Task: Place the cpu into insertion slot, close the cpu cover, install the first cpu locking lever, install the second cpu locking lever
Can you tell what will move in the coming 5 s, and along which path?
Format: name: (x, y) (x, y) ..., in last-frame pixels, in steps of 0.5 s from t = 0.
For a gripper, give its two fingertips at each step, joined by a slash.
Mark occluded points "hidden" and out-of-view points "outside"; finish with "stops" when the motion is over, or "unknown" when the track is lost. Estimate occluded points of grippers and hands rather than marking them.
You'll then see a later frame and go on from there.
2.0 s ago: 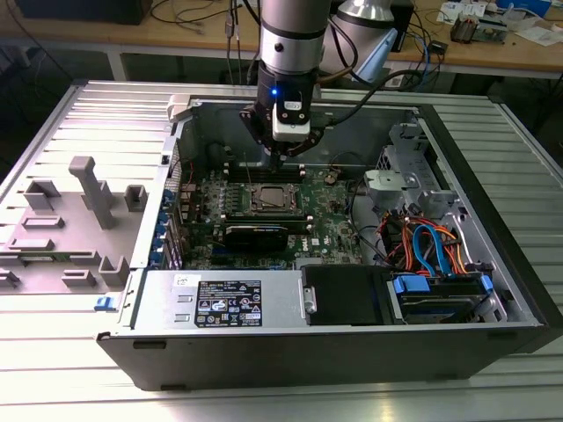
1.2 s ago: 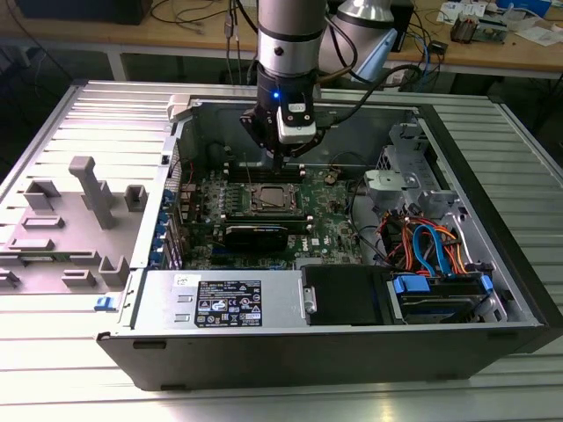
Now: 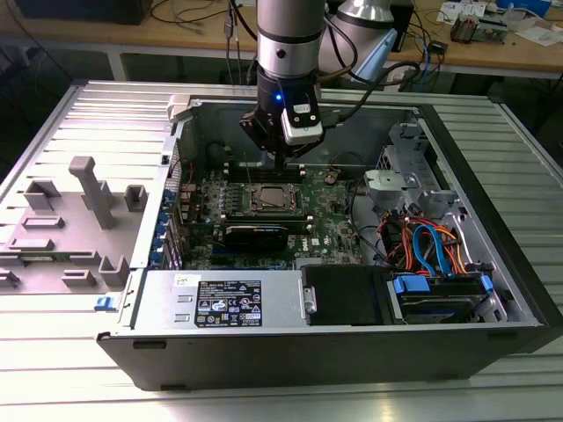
gripper: (280, 170)/(280, 170) (280, 170)/(280, 170) (280, 170)/(280, 170) (280, 170)/(279, 170) (275, 170)/(274, 170) (268, 170)/(268, 170) (267, 171)/(266, 171) (257, 171)/(257, 171) (253, 171)/(252, 171) stops

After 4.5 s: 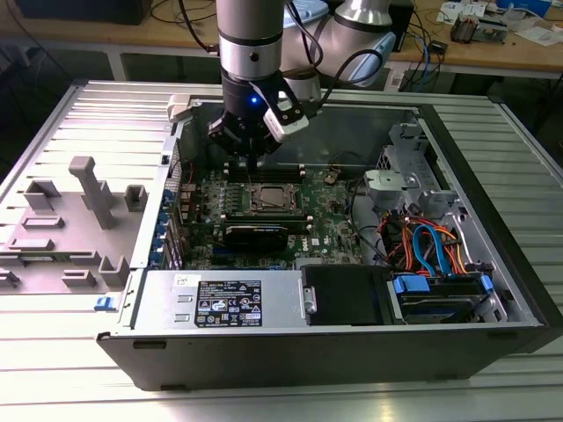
gripper: (252, 171)/(252, 171) (252, 171)/(252, 171) (251, 171)/(250, 171) (245, 171)/(245, 171) (238, 170)/(238, 170) stops

